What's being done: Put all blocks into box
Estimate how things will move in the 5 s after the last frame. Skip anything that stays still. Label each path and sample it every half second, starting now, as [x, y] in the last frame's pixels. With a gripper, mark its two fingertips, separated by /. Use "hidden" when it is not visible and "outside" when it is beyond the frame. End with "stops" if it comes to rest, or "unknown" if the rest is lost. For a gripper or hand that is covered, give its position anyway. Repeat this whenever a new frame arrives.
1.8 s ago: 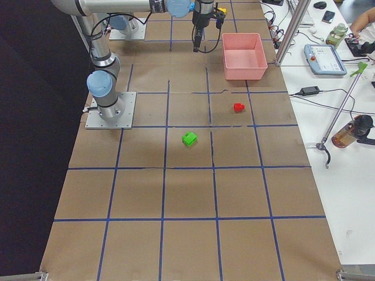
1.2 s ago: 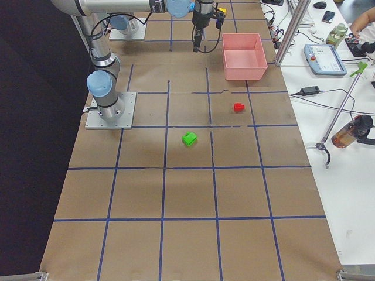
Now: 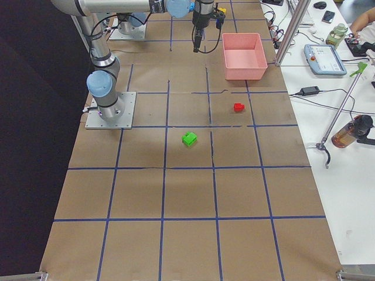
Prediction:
blue block: [189, 8] [189, 8] [189, 8] [189, 8] [189, 7] [188, 5] [191, 3] [203, 2] [220, 2] [230, 20] [241, 38]
left gripper: [196, 53]/[196, 48] [198, 63]/[198, 58] [192, 88]/[193, 83] [185, 113]/[188, 108] [181, 131]/[186, 126] [182, 135]/[187, 130] [183, 138]/[189, 133] [184, 139]/[191, 134] stops
right gripper: outside outside outside outside [186, 4]/[194, 5] [186, 2]/[193, 4] outside outside [221, 6]/[220, 1] [228, 17]/[227, 12] [235, 28]/[233, 24]

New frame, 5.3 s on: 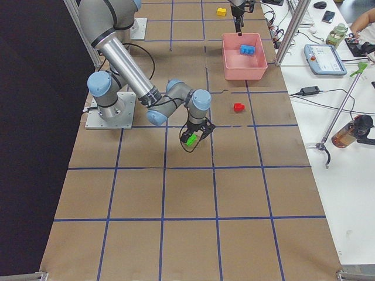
green block: [189, 139] [189, 139] [190, 137] [197, 130] [203, 122] [212, 107] [225, 78] [234, 61] [236, 68] hidden hidden
left gripper: [184, 142]/[191, 136] [183, 144]/[190, 137] [185, 142]/[192, 136] [192, 134]/[198, 128] [200, 126]/[205, 120] [209, 111]/[213, 106] [224, 82]/[226, 76] [235, 61]/[236, 56] [240, 59]/[240, 53] [240, 76]/[240, 70] [239, 93]/[239, 88]
right gripper: [240, 36]/[237, 31] [231, 21]/[229, 16] [225, 11]/[224, 7] [223, 12]/[223, 8] [221, 13]/[222, 9] [219, 14]/[221, 9] outside outside outside outside outside

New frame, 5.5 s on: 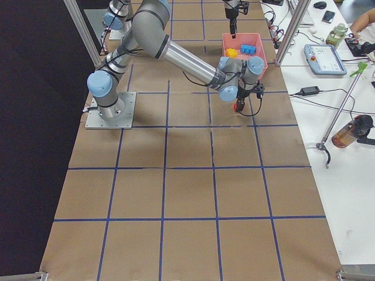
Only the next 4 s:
red block: [238, 108] [238, 108] [239, 103] [241, 88] [244, 72] [242, 66] stops
left gripper: [239, 111]/[239, 105] [240, 112]/[239, 105] [241, 108]/[240, 101] [243, 92]/[243, 85] [245, 76]/[245, 70] [244, 66]/[244, 60] [240, 61]/[240, 55] [231, 60]/[231, 55] [222, 59]/[223, 54]
right gripper: [234, 38]/[232, 33] [218, 18]/[217, 14] [208, 5]/[207, 1] outside outside outside outside outside outside

